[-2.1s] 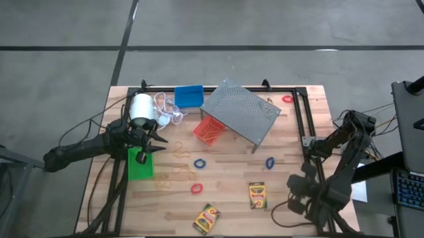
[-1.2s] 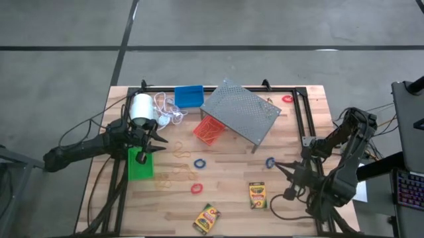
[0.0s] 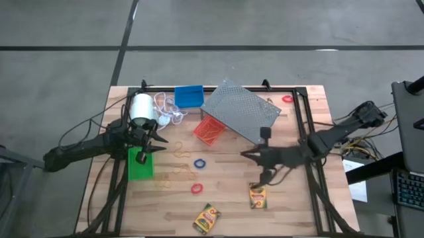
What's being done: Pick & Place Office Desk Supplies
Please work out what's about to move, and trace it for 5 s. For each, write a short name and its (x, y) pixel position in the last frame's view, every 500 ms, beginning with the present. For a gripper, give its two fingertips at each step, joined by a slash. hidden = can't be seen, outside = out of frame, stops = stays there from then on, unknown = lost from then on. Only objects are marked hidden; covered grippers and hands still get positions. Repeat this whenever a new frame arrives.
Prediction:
tan rubber band: (240, 156) (230, 139) (219, 132) (207, 134) stops
robot's right gripper: (240, 153)/(240, 153) (230, 136)/(230, 136) (219, 128)/(219, 128) (210, 120)/(210, 120) (210, 124)/(210, 124) (210, 129)/(210, 129) (209, 129)/(209, 129) (209, 128)/(209, 128) (209, 131)/(209, 127) (208, 132)/(208, 128) (210, 144)/(209, 137)

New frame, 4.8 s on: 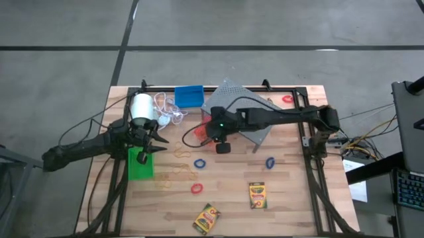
robot's left gripper: (169, 144)/(167, 149) (169, 144)/(167, 150) (169, 144)/(167, 150) (169, 144)/(167, 150) (169, 144)/(167, 150) (169, 144)/(167, 150) (169, 144)/(167, 150) (170, 137)/(170, 143) (172, 129)/(173, 135) (182, 131)/(183, 137) (180, 138)/(181, 146)
robot's right gripper: (208, 137)/(207, 131) (217, 151)/(216, 145) (232, 151)/(232, 144) (250, 133)/(252, 127) (255, 131)/(257, 125) stops

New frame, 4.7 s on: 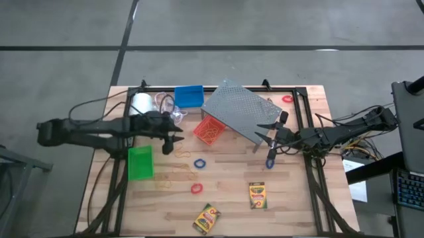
tan rubber band: (181, 151) (181, 151) (181, 151) (181, 151) (181, 151) (181, 151) (181, 151) (181, 151) (182, 151) (187, 147) (194, 140)
robot's left gripper: (183, 132)/(184, 139) (180, 140)/(181, 148) (179, 145)/(180, 152) (178, 147)/(179, 154) (178, 148)/(178, 155) (180, 147)/(180, 155) (179, 153)/(178, 160) (179, 152)/(179, 157) (180, 151)/(180, 151) (186, 147)/(186, 147) (195, 137)/(195, 137)

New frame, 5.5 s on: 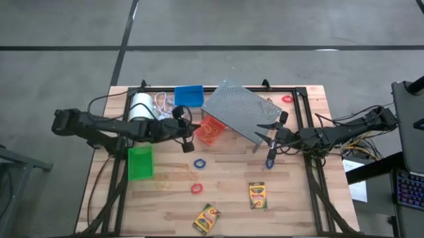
tan rubber band: (203, 130) (207, 132) (210, 134) stops
robot's left gripper: (201, 125)/(201, 125) (208, 126)/(208, 126) (209, 130)/(209, 130) (207, 130)/(207, 130) (207, 130)/(208, 132) (207, 129)/(208, 134) (201, 128)/(202, 134) (184, 149)/(184, 156) (181, 156)/(181, 162) (185, 161)/(185, 166) (187, 163)/(186, 169)

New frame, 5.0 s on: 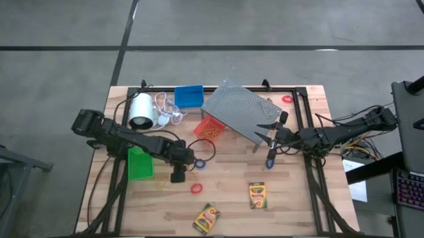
tan rubber band: (185, 171) (185, 171) (185, 171) (186, 171) (188, 167) (192, 157) (199, 147) (207, 137) (209, 126) (211, 131) (210, 133)
robot's left gripper: (187, 163)/(186, 169) (186, 164)/(185, 169) (185, 164)/(186, 169) (186, 164)/(186, 166) (185, 161)/(185, 161) (188, 150)/(188, 150) (199, 141)/(199, 141) (207, 129)/(207, 129) (208, 120)/(208, 120) (209, 125)/(209, 125) (206, 127)/(206, 127)

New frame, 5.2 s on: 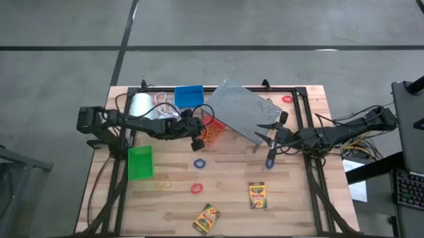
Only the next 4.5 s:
robot's left gripper: (204, 128)/(204, 128) (204, 128)/(205, 131) (204, 126)/(206, 134) (196, 128)/(199, 137) (180, 146)/(183, 155) (172, 159)/(174, 169) (164, 174)/(165, 184) (163, 183)/(161, 193) (161, 185)/(159, 195) (163, 182)/(161, 191)

